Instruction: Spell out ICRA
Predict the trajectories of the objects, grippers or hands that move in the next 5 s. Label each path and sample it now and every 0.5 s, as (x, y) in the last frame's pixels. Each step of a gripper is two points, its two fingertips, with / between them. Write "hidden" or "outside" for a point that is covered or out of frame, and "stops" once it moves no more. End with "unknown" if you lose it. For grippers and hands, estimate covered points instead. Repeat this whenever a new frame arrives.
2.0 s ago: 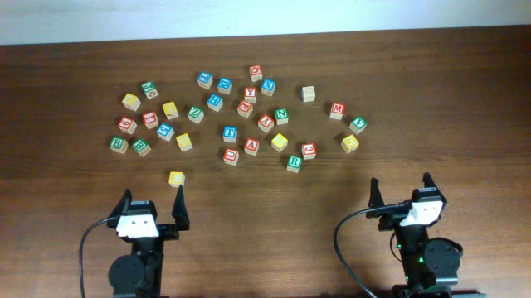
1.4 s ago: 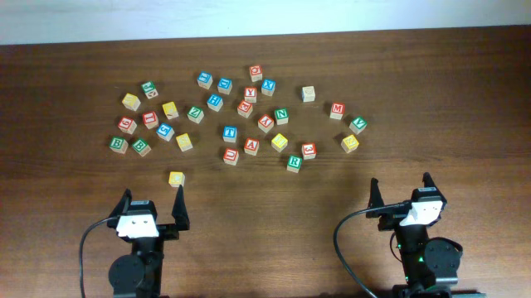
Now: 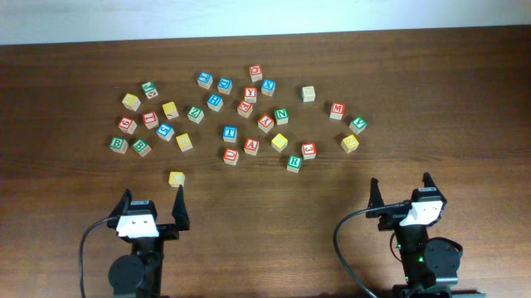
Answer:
robot's left gripper: (131, 190)/(175, 187) (186, 183)/(224, 211) (160, 172)/(211, 217) (177, 154)/(215, 168) (192, 155)/(229, 168) (221, 159)/(264, 170) (229, 163)/(270, 165) (222, 137)/(264, 137) (248, 151)/(287, 149) (268, 163)/(302, 165) (267, 162)/(301, 165)

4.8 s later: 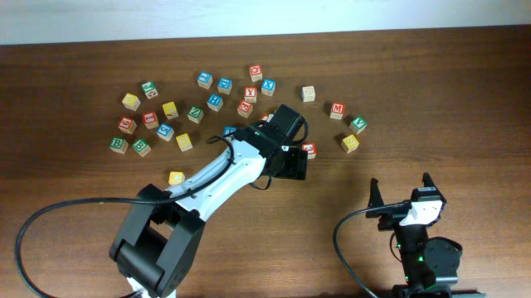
robot's left gripper: (269, 166)/(302, 169) (250, 135)/(292, 135) (260, 147)/(301, 154) (262, 157)/(298, 165) (226, 159)/(266, 160) (198, 151)/(238, 148) (222, 153)/(259, 149) (206, 149)/(245, 144) (174, 157)/(213, 144) stops

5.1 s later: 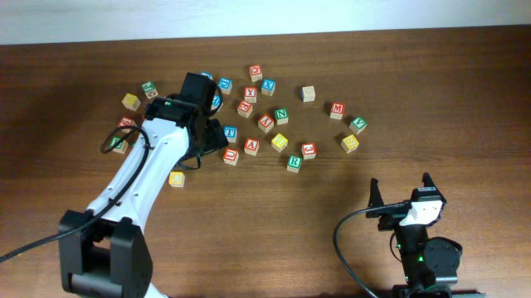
red letter I block: (150, 120) hidden hidden (150, 120) (150, 120) (150, 120) hidden hidden hidden hidden (211, 154)
robot's left gripper: (176, 158)/(214, 143) (169, 143)/(207, 127) (130, 121)/(165, 99) (123, 123)/(152, 109) (135, 120)/(154, 111) (139, 124)/(157, 117) (142, 121)/(156, 116) (144, 122)/(156, 117) (144, 120)/(157, 115) (146, 119)/(154, 116) (174, 120)/(181, 117)

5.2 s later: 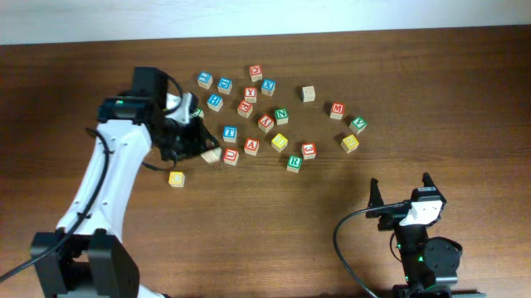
red letter I block: (211, 154) (244, 190) (249, 182) hidden hidden hidden hidden hidden hidden hidden hidden
robot's left gripper: (207, 149)/(215, 147) (239, 185)/(248, 185) (236, 187)/(250, 184) (232, 179)/(256, 178) (241, 176)/(257, 182) (241, 181)/(253, 186) (241, 187)/(251, 187) (241, 193)/(256, 189) (240, 184)/(251, 182) (238, 185)/(252, 185) (234, 187)/(253, 186)

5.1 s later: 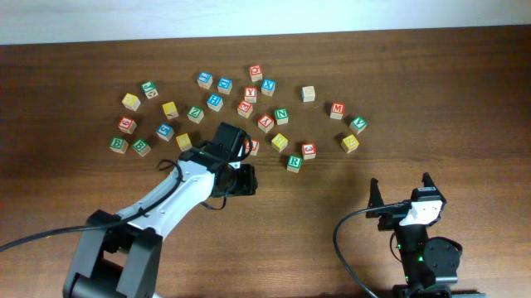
robot's left gripper: (231, 187)/(252, 186) (225, 199)/(255, 177) (238, 199)/(246, 172) (241, 194)/(246, 170) (241, 191)/(245, 175) (241, 189)/(244, 180) (233, 183)/(241, 178) (236, 181)/(246, 180) (231, 182)/(254, 180) (219, 169)/(258, 165) (210, 139)/(250, 136)

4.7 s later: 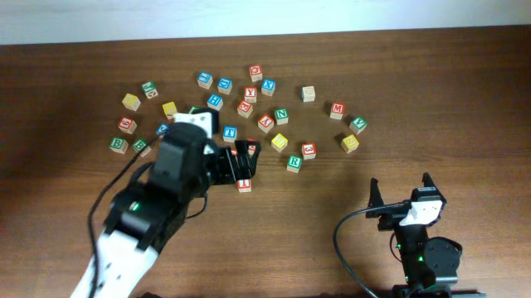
robot's left gripper: (213, 149)/(254, 144) (219, 135)/(259, 138) (213, 142)/(256, 142) (173, 152)/(217, 139) (173, 152)/(217, 140) (172, 155)/(216, 142) (160, 157)/(205, 144) (145, 167)/(188, 152) (151, 177)/(192, 168) (162, 174)/(201, 172) (166, 179)/(195, 177)
robot's right gripper: (374, 180)/(417, 177) (374, 180)/(417, 177) (374, 180)/(417, 177) (330, 222)/(347, 193) (398, 200)/(444, 157) (286, 143)/(299, 139) (303, 149)/(340, 160) (393, 142)/(431, 162) stops

